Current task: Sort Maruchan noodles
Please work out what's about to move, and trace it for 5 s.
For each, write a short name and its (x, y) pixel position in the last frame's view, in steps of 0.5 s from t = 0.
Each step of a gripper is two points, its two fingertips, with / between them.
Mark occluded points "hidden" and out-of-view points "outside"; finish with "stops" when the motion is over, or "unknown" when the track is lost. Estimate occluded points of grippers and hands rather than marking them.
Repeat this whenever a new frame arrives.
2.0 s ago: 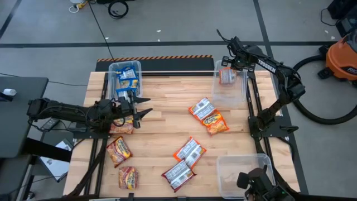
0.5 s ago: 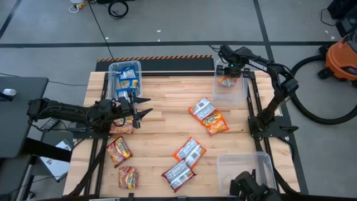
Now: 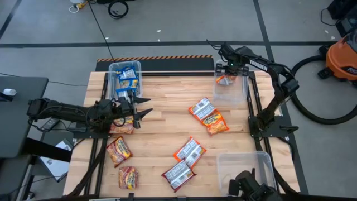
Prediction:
orange noodle packet: (226, 79) (228, 78) (229, 80) (229, 82) (229, 87) stops
robot's left gripper: (151, 99)/(153, 109) (151, 99)/(153, 109) (151, 100)/(153, 109) (151, 100)/(153, 109) (151, 100)/(153, 109) (151, 102)/(151, 111) (150, 104)/(150, 114) (155, 108)/(156, 118) (163, 127)/(162, 135) (167, 129)/(166, 136) (165, 122)/(165, 129)
robot's right gripper: (229, 75)/(229, 75) (230, 71)/(230, 71) (231, 70)/(232, 70) (233, 67)/(237, 68) (231, 68)/(232, 68) (219, 61)/(220, 61) (199, 54)/(199, 54) (192, 86)/(193, 86) (201, 127)/(202, 125) (201, 136)/(202, 132) (198, 128)/(200, 122)

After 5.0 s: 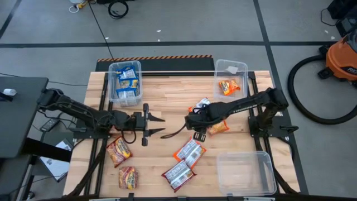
orange noodle packet: (202, 110) (202, 110) (202, 110) (203, 109) (202, 109) (199, 114) (195, 123) (193, 124) (192, 121) (187, 125) (186, 129)
robot's left gripper: (165, 122)/(165, 129) (159, 113)/(161, 119) (154, 118)/(154, 126) (155, 114)/(156, 121) (154, 106)/(156, 112) (158, 107)/(160, 113) (174, 115)/(174, 122) (177, 115)/(176, 124) (182, 115)/(181, 124) (184, 115)/(183, 124) (183, 119)/(183, 119)
robot's right gripper: (198, 128)/(200, 122) (198, 121)/(199, 116) (198, 120)/(200, 115) (200, 119)/(202, 114) (199, 119)/(200, 116) (199, 116)/(199, 116) (197, 119)/(197, 119) (197, 119)/(197, 119) (196, 117)/(196, 117) (189, 119)/(189, 119) (187, 120)/(187, 119)

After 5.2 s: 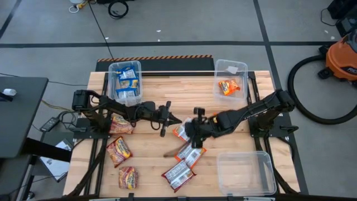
orange noodle packet: (186, 130) (186, 130) (187, 130) (189, 128) (192, 121) (194, 112) (195, 113) (194, 111) (192, 107) (211, 85) (222, 86)
robot's left gripper: (182, 122)/(182, 123) (180, 130)/(179, 137) (183, 133)/(181, 139) (184, 133)/(184, 134) (186, 117)/(186, 117) (186, 112)/(186, 112) (186, 109)/(186, 109) (186, 111)/(186, 111) (181, 105)/(182, 111) (174, 98)/(175, 105) (174, 98)/(175, 105)
robot's right gripper: (187, 128)/(187, 127) (187, 144)/(186, 137) (194, 138)/(194, 131) (195, 138)/(195, 131) (196, 134)/(198, 125) (192, 120)/(194, 111) (188, 117)/(190, 110) (189, 111)/(190, 111) (193, 106)/(193, 106) (215, 81)/(215, 81) (234, 86)/(234, 86)

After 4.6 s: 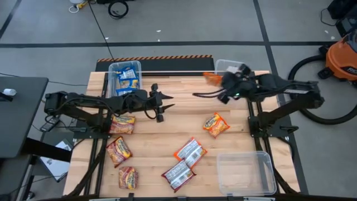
orange noodle packet: (216, 80) (223, 88) (227, 92) (225, 92) (224, 91) (225, 93) (226, 95) stops
robot's left gripper: (174, 99)/(175, 105) (174, 98)/(175, 105) (174, 98)/(175, 105) (174, 98)/(175, 105) (174, 98)/(175, 105) (174, 98)/(175, 105) (173, 99)/(174, 106) (164, 95)/(165, 101) (168, 115)/(167, 122) (169, 125)/(168, 132) (168, 137)/(167, 144)
robot's right gripper: (222, 79)/(222, 79) (233, 89)/(233, 89) (228, 93)/(229, 93) (226, 92)/(227, 92) (226, 91)/(227, 91) (230, 96)/(231, 94) (227, 86)/(231, 83) (221, 84)/(226, 81) (210, 99)/(215, 94) (205, 127)/(210, 121) (213, 138)/(218, 133)

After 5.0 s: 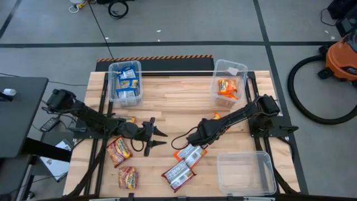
orange noodle packet: (216, 126) (216, 124) (216, 123) (209, 124) (202, 126) (195, 127) (196, 131) (197, 132) (197, 130) (193, 127) (190, 128)
robot's left gripper: (168, 137)/(167, 144) (158, 155)/(156, 162) (159, 149)/(158, 156) (166, 128)/(166, 136) (168, 121)/(169, 130) (171, 118)/(170, 127) (181, 113)/(180, 124) (181, 118)/(178, 127) (180, 115)/(178, 127) (182, 113)/(179, 124) (184, 116)/(182, 126)
robot's right gripper: (213, 138)/(218, 133) (214, 140)/(220, 137) (213, 134)/(214, 133) (208, 134)/(208, 133) (204, 131)/(205, 131) (197, 132)/(197, 132) (198, 136)/(198, 136) (202, 138)/(202, 138) (201, 135)/(201, 134) (199, 132)/(199, 131) (194, 132)/(194, 132)

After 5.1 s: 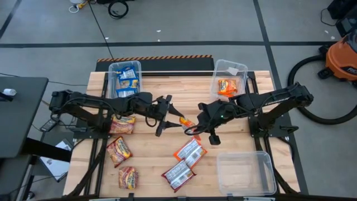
orange noodle packet: (190, 128) (190, 129) (188, 128) (185, 126) (180, 112) (181, 104) (182, 101) (183, 101) (199, 92) (224, 77) (224, 82)
robot's left gripper: (184, 117)/(182, 126) (183, 120)/(181, 127) (182, 121)/(181, 125) (180, 117)/(180, 117) (177, 103)/(177, 103) (177, 97)/(177, 97) (178, 95)/(178, 95) (179, 93)/(179, 94) (168, 80)/(170, 89) (170, 65)/(172, 73) (172, 50)/(175, 57)
robot's right gripper: (193, 132)/(193, 132) (193, 132)/(193, 131) (190, 131)/(190, 131) (189, 129)/(189, 127) (192, 106)/(193, 101) (184, 104)/(187, 97) (184, 100)/(186, 95) (185, 97)/(185, 97) (198, 89)/(198, 89) (229, 78)/(229, 78) (227, 81)/(227, 81)

